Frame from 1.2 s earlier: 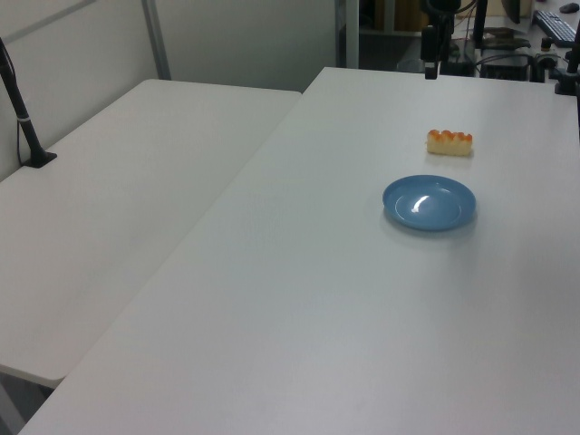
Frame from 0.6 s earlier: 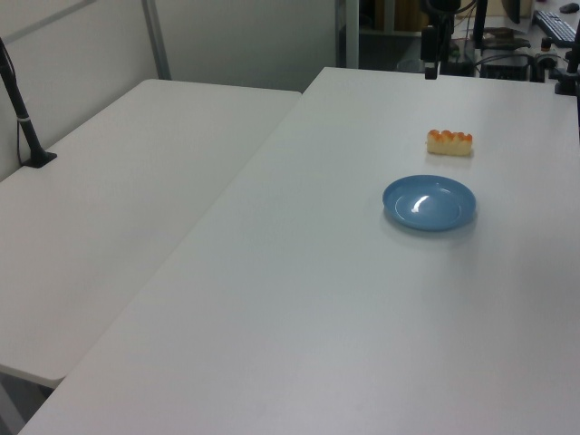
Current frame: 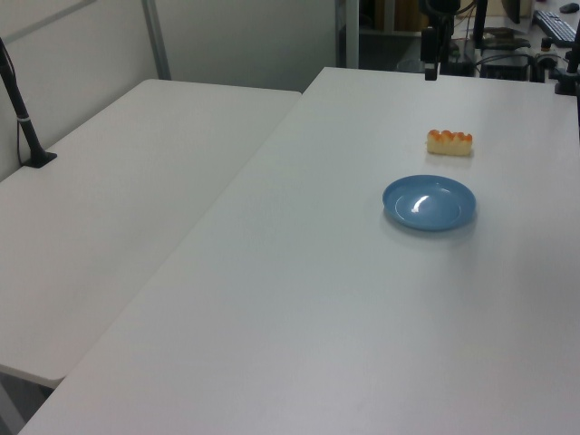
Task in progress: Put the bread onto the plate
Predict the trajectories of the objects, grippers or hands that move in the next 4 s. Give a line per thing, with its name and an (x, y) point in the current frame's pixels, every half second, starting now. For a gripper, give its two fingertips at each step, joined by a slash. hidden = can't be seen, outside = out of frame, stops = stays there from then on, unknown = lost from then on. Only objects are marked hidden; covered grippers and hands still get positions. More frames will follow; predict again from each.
golden bread loaf: (449, 143) (449, 143) (449, 143) (449, 143) (443, 140) (430, 142) (422, 167) (423, 194) (422, 201)
gripper: (443, 63)/(432, 81) (444, 70)/(432, 88) (463, 80)/(456, 98) (457, 121)/(452, 142) (450, 139)/(447, 149) (431, 140)/(430, 145) (423, 176)/(422, 182) (425, 188)/(421, 206) (416, 156)/(405, 179)

